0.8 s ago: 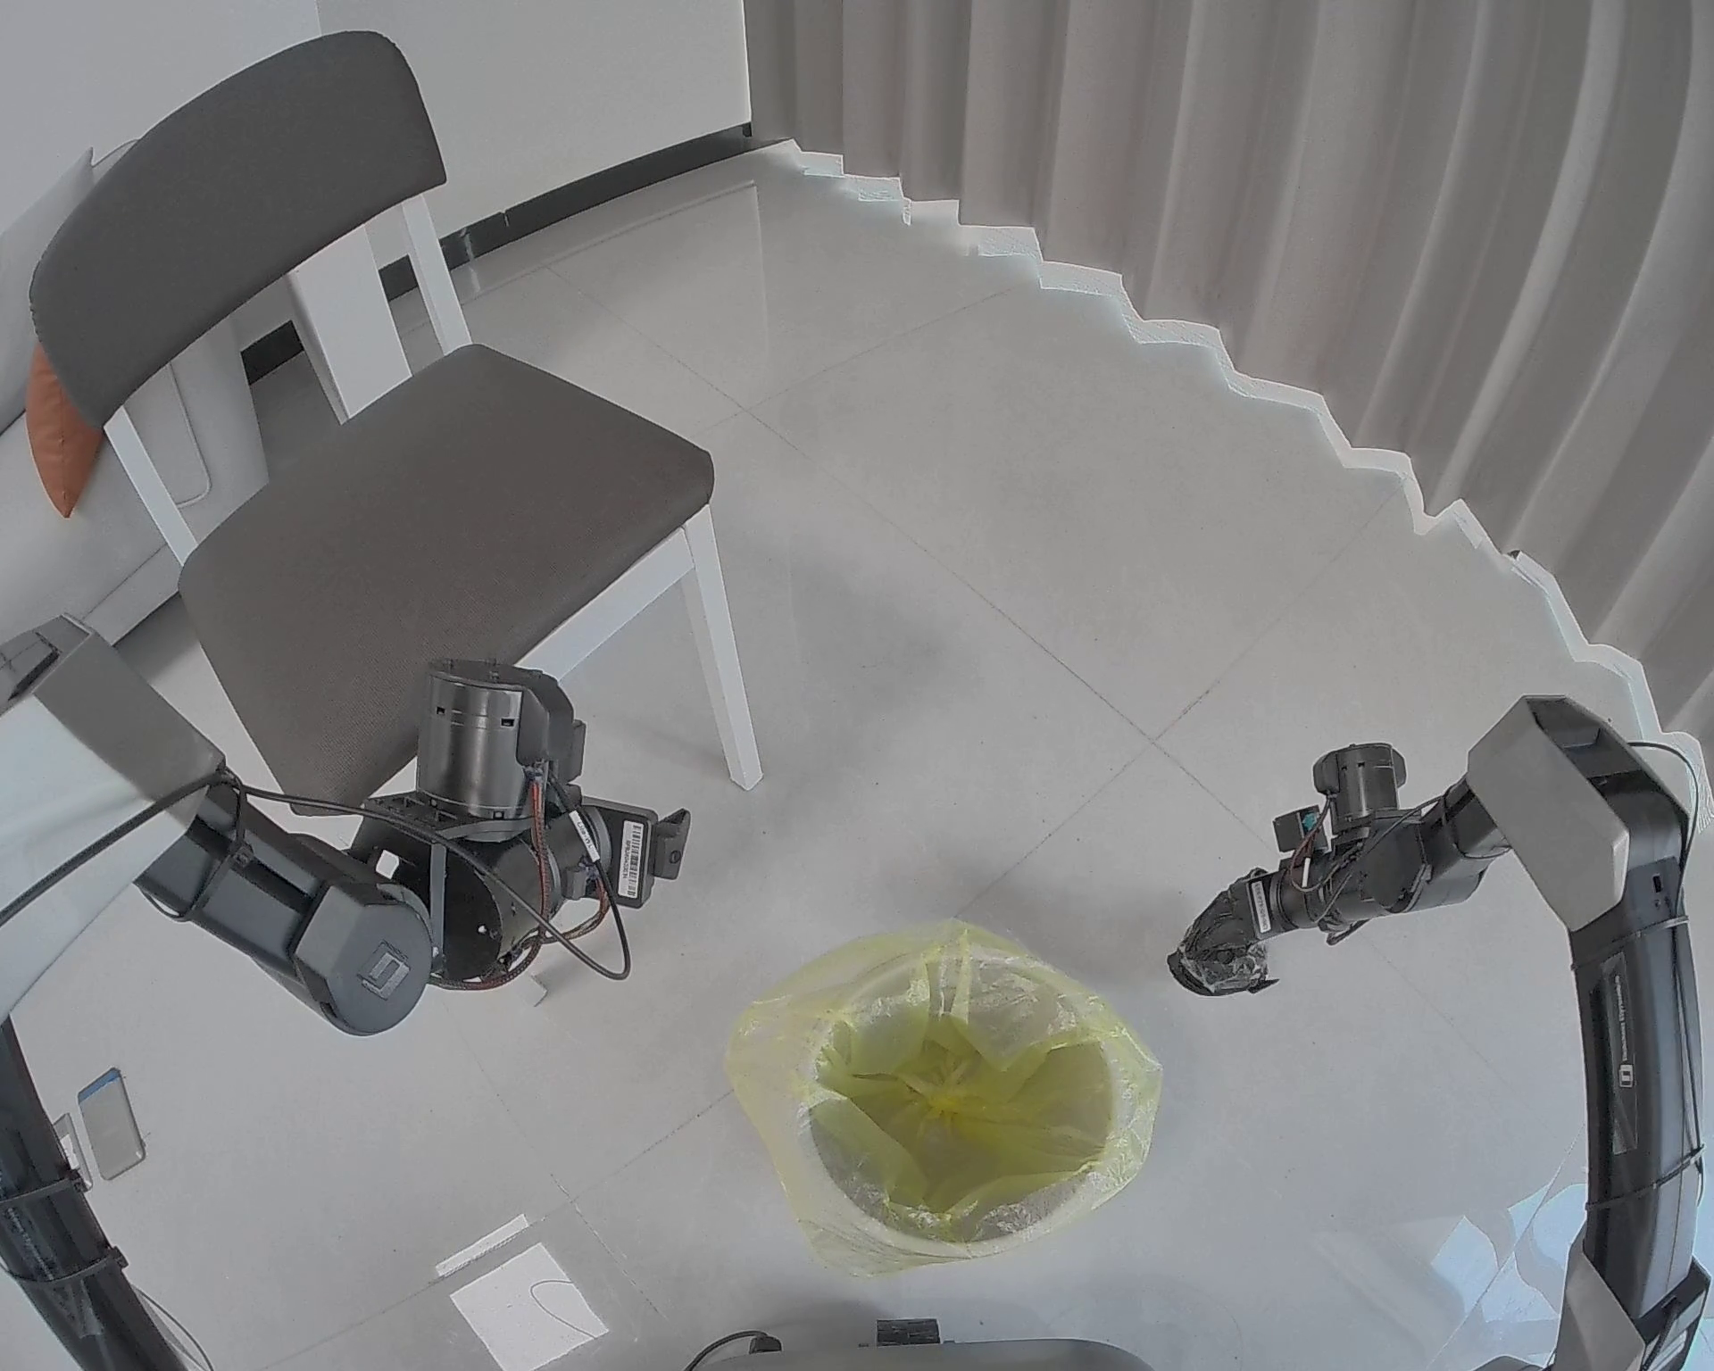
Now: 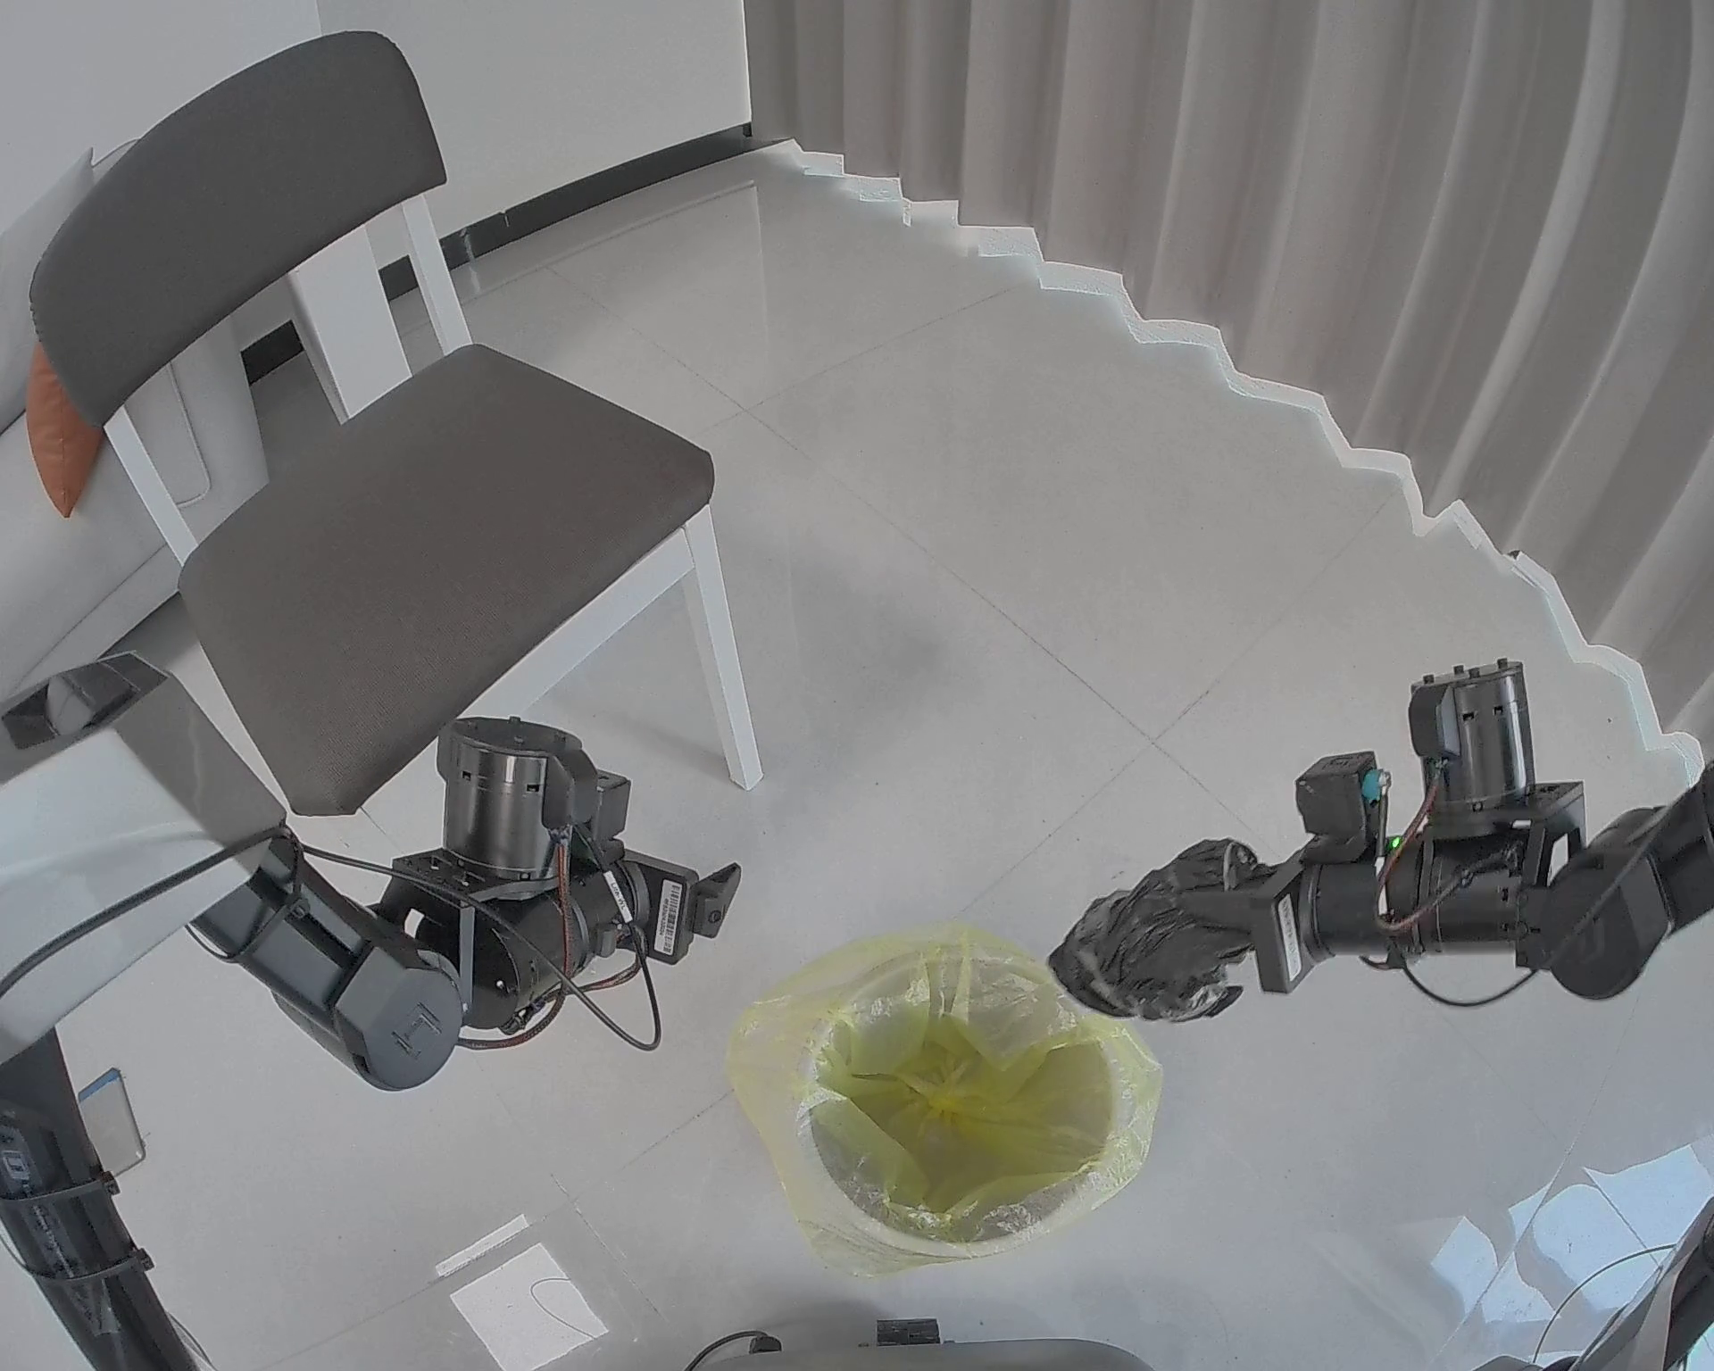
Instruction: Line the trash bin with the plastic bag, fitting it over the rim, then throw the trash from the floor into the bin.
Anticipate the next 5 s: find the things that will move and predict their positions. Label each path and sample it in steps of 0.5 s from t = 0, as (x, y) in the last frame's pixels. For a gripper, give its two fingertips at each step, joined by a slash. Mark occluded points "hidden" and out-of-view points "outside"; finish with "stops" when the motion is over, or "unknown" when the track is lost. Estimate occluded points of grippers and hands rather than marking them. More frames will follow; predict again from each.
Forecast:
crumpled black bag with white label: (1152, 937) (1028, 1066) (977, 1119) (968, 1120) (957, 1122) (945, 1108) (950, 1128) (955, 1149) stops
robot's left gripper: (599, 835)/(732, 879) (607, 862)/(737, 911) (606, 858)/(735, 906) (590, 852)/(717, 896) (564, 839)/(691, 879) (574, 831)/(703, 873) (568, 831)/(696, 871) (571, 847)/(700, 889) (621, 924)/(744, 971) (650, 983)/(760, 1040) (695, 944)/(799, 1000)
robot's right gripper: (1188, 897)/(1193, 894) (1060, 1045)/(1065, 1039) (1000, 1109)/(1004, 1103) (988, 1098)/(992, 1093) (954, 1115)/(959, 1111) (940, 1067)/(944, 1064) (920, 1088)/(947, 1067) (894, 1112)/(978, 1048) (919, 1076)/(1005, 1003) (1197, 824)/(1287, 780) (1303, 825)/(1392, 777)

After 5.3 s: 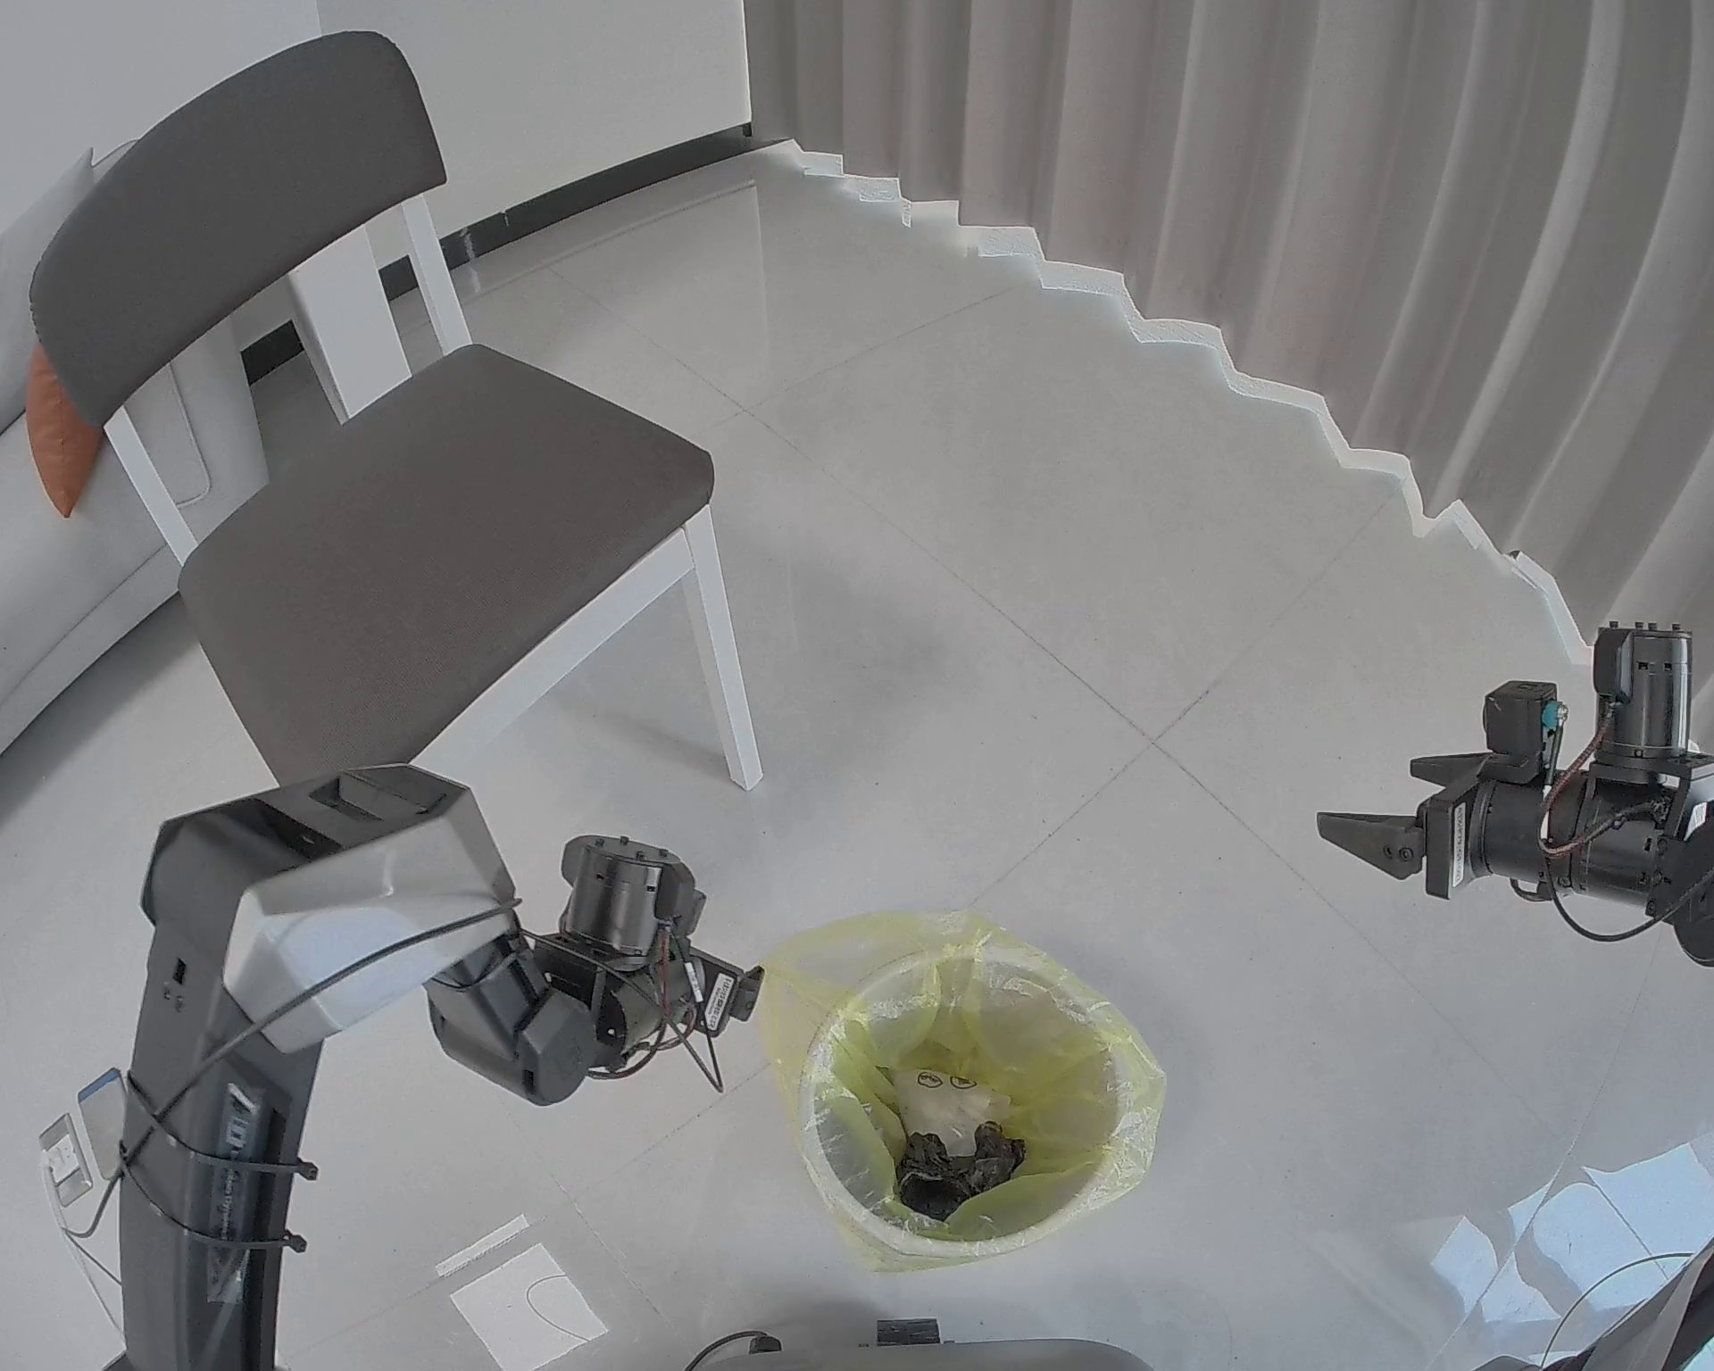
robot's left gripper: (653, 928)/(760, 979) (557, 788)/(697, 830) (306, 758)/(462, 793) (72, 878)/(186, 905) (15, 959)/(110, 989) (45, 1109)/(150, 1165) (79, 1149)/(198, 1204) stops
robot's right gripper: (1324, 817)/(1413, 769) (1416, 822)/(1507, 782) (1566, 1008)/(1646, 937) (1583, 1173)/(1653, 1088) (1591, 1206)/(1659, 1105) (1598, 1193)/(1675, 1092) (1610, 1172)/(1687, 1084) (1642, 1123)/outside (1610, 1161)/(1689, 1102) (1600, 1177)/(1678, 1098) (1629, 1142)/(1711, 1068)

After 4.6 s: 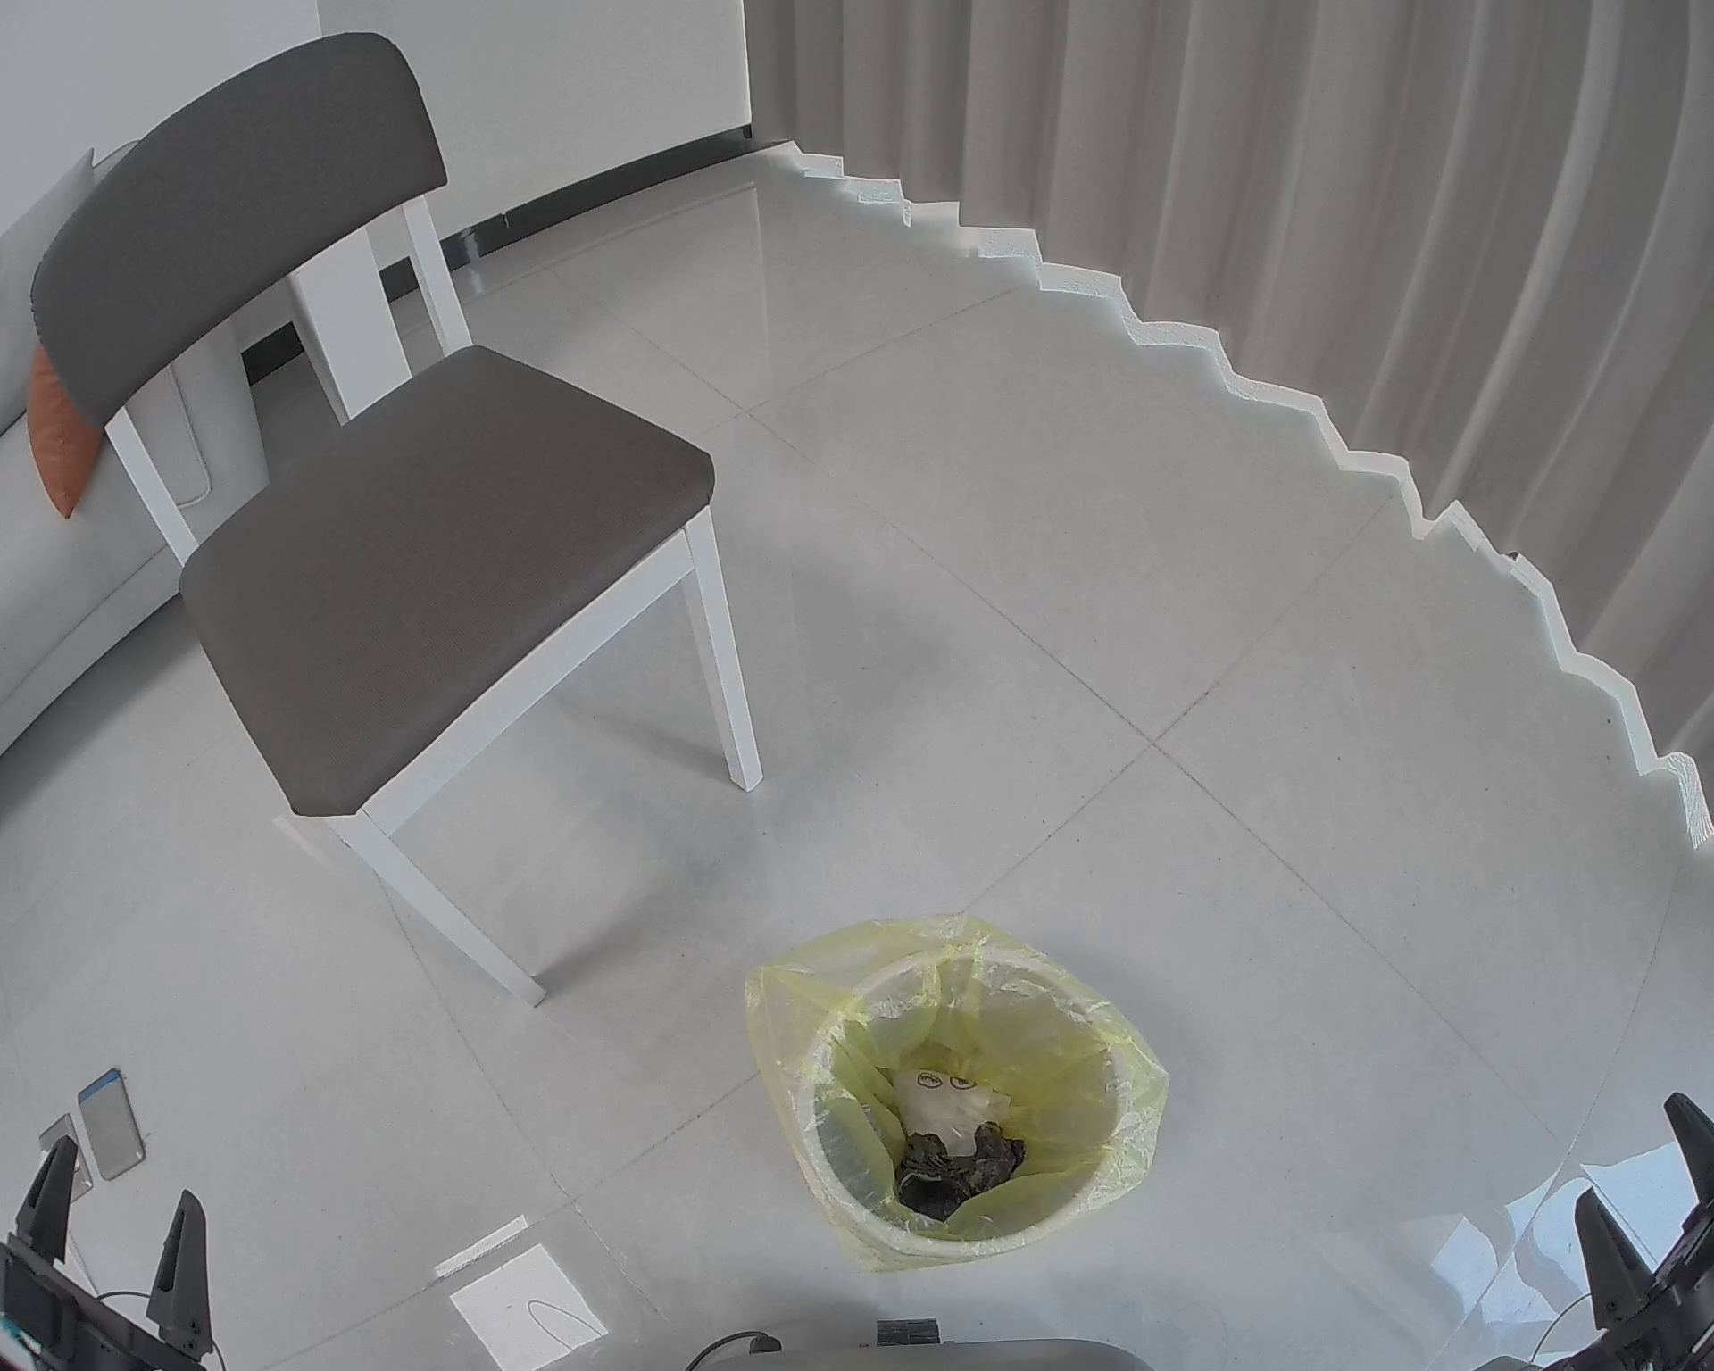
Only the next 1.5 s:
robot's right gripper: (1593, 1187)/(1673, 1100) (1635, 1133)/outside (1630, 1143)/(1695, 1083) (1628, 1137)/outside

